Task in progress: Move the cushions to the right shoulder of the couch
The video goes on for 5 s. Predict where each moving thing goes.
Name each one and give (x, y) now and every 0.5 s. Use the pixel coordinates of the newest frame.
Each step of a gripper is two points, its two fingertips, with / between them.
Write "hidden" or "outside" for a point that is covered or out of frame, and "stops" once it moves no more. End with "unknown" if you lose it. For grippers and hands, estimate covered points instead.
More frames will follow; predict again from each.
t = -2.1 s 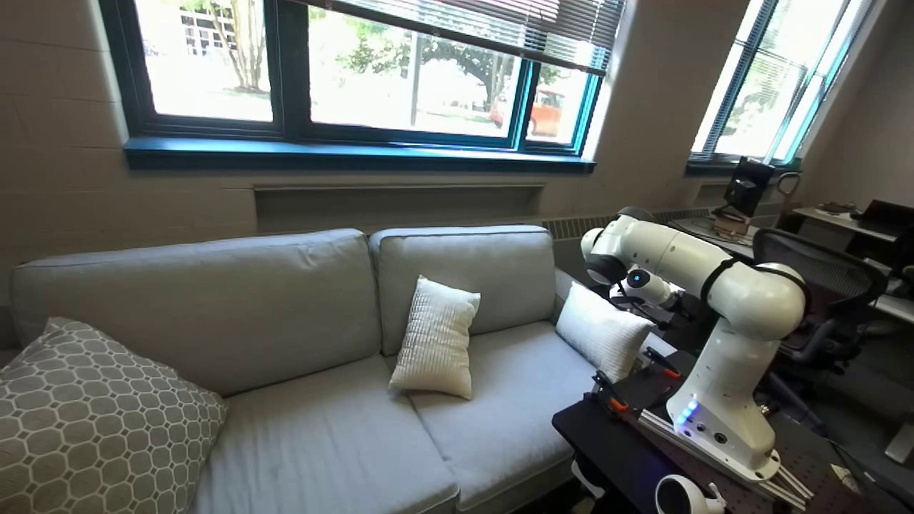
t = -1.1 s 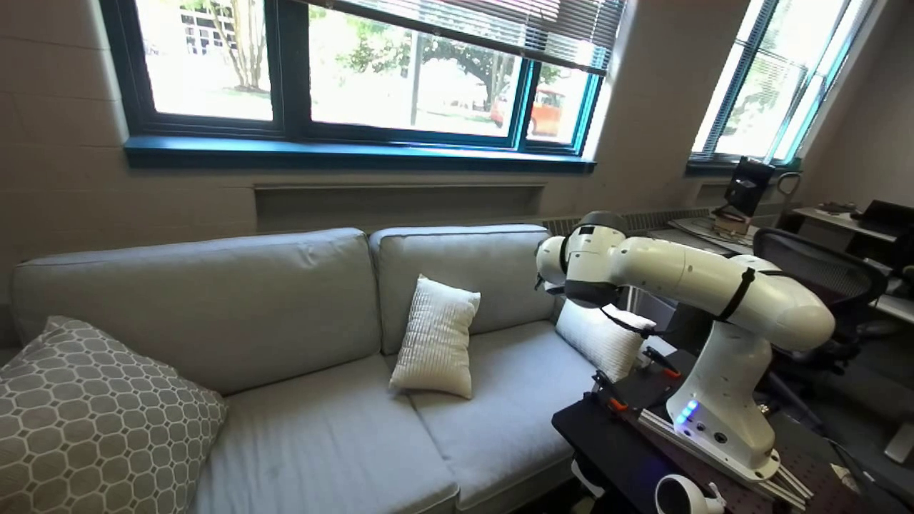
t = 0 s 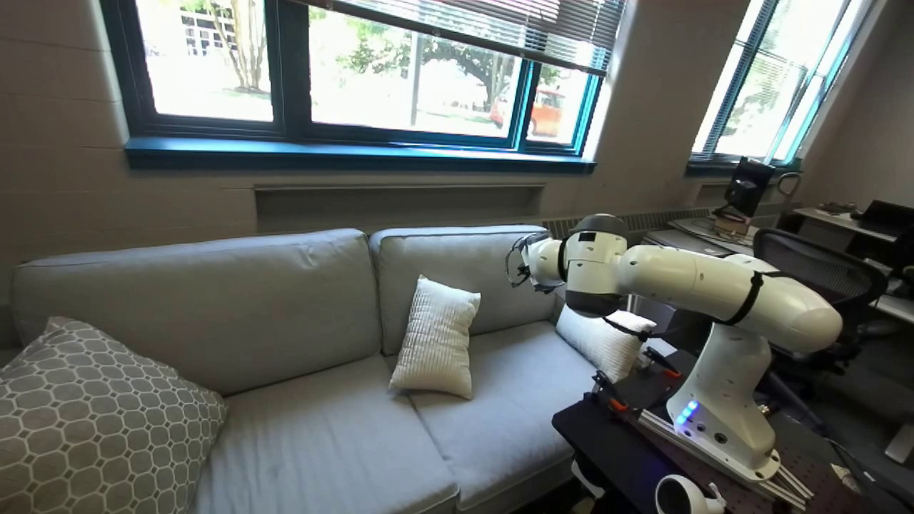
gripper: (518, 273)/(534, 287) (544, 275)/(554, 293) (529, 271)/(535, 292) (518, 264)/(523, 285) (516, 267)/(521, 288) (486, 276)/(495, 297) (463, 299)/(476, 316) (454, 308)/(469, 323) (458, 307)/(469, 317) (467, 305)/(468, 306) (470, 298)/(472, 299)

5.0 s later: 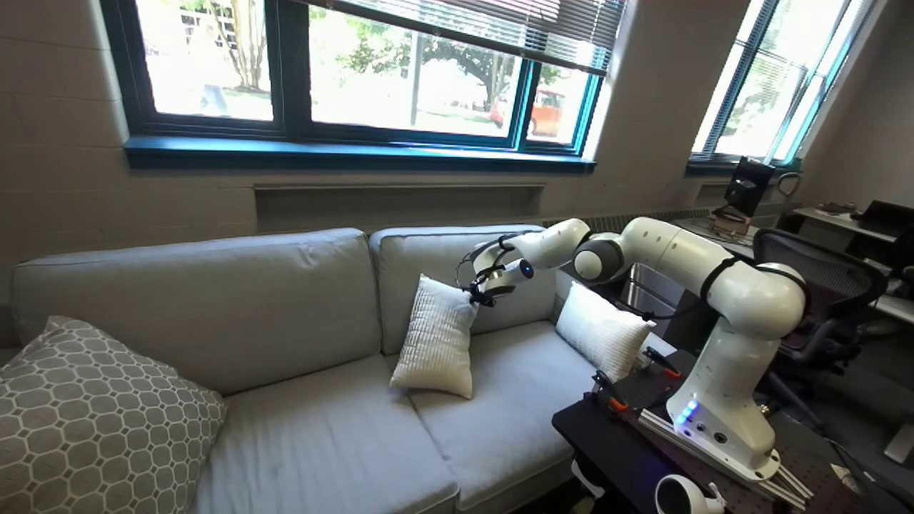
gripper: (470, 298)/(472, 299) (460, 294)/(461, 295) (440, 283)/(444, 293) (435, 273)/(444, 294) (441, 276)/(450, 297) (457, 287)/(469, 306) (466, 306)/(479, 324) (465, 302)/(477, 320) (460, 285)/(469, 305) (457, 298)/(464, 316) (455, 299)/(458, 307)

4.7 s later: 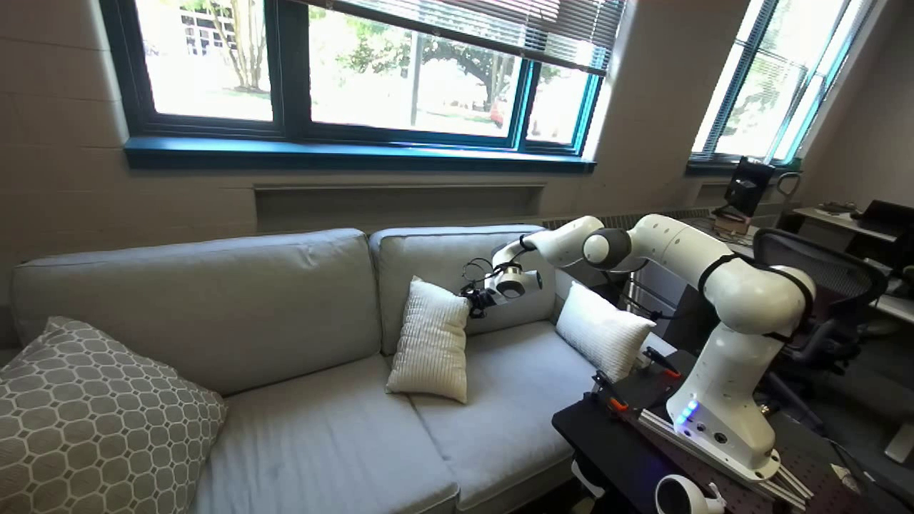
white ribbed cushion: (431, 341) (438, 339) (465, 330) (506, 316) (541, 303) (559, 295) (573, 288) (567, 288) (559, 297) (551, 307) (544, 319)
gripper: (455, 299)/(460, 313) (461, 300)/(462, 303) (484, 291)/(485, 293) (523, 279)/(523, 281) (570, 272)/(570, 274) (602, 272)/(602, 274) (619, 273)/(619, 275) (612, 268)/(612, 270) (569, 269)/(569, 271) (547, 283)/(547, 284) (553, 305)/(553, 307)

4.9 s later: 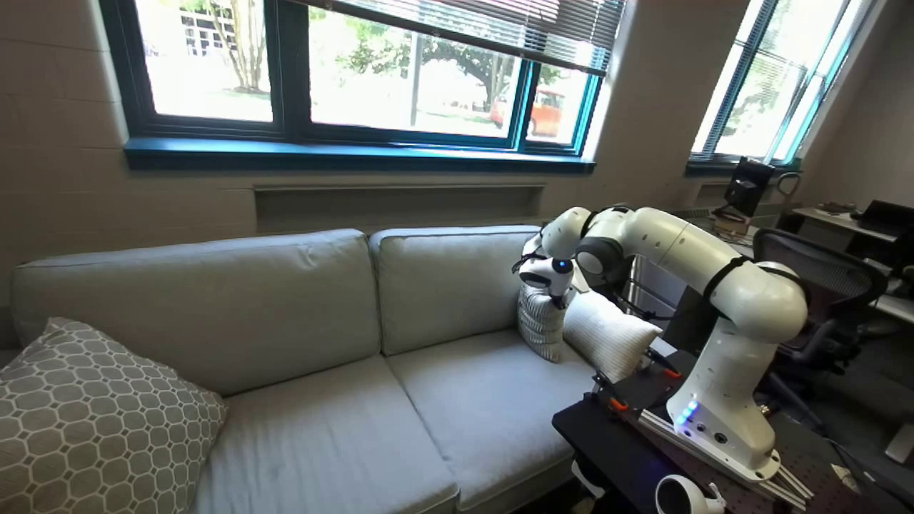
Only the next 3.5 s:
white ribbed cushion: (544, 316) (542, 338) (542, 357) (557, 356) (576, 352) (585, 351) (579, 341) (576, 326)
gripper: (553, 298)/(554, 300) (546, 365)/(547, 367) (558, 407)/(560, 409) (594, 401)/(595, 403) (635, 399)/(636, 400) (647, 412)/(652, 417) (628, 377)/(637, 393) (632, 319)/(639, 338)

